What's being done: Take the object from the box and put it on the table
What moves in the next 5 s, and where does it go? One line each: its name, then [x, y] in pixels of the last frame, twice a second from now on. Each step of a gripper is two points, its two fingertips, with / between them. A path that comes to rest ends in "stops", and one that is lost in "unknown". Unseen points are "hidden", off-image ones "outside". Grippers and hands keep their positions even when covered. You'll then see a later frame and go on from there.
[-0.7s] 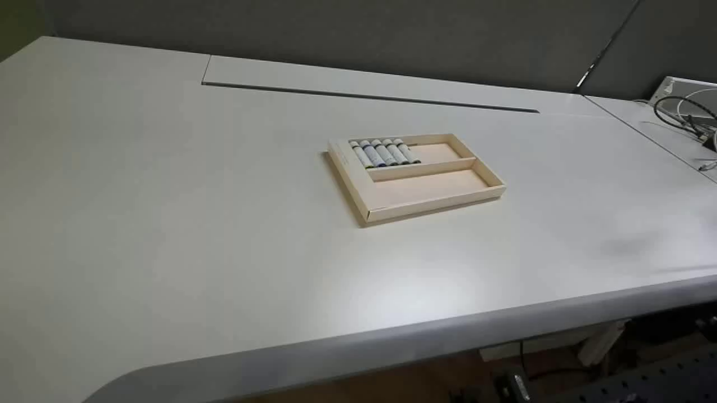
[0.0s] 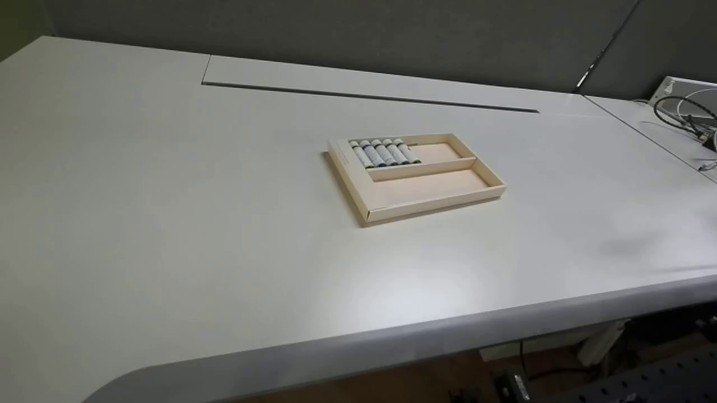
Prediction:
gripper: outside outside outside outside [490, 3]/outside [490, 1]/outside [480, 49]/[443, 39] [459, 95]/[424, 89] [448, 125]/[414, 122] [444, 140]/[410, 139] [439, 147]/[406, 147]

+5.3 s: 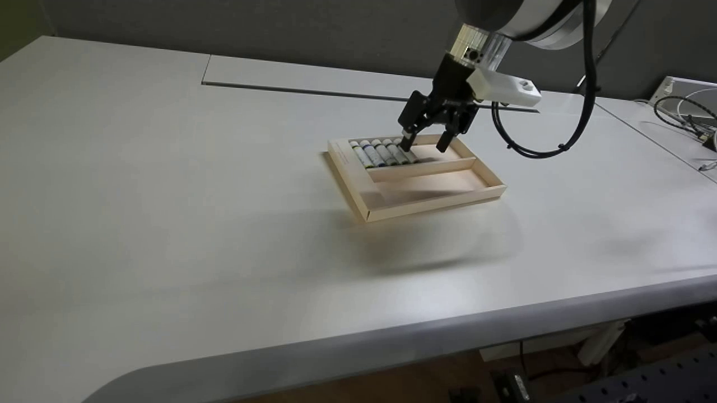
small white paint bottle: [407, 151] [414, 151] [418, 151] [429, 127] [475, 105] [523, 123] [533, 149] [533, 157] [531, 163] stops
gripper: [438, 149]/[406, 149] [430, 156]/[409, 156] [423, 156]/[414, 156] [434, 129]/[424, 129] [480, 108]/[471, 107] [531, 127]/[522, 126] [541, 152]/[532, 151] [538, 161]/[530, 160] [538, 165]/[530, 164] [545, 163]/[526, 162] [561, 137]/[531, 133]

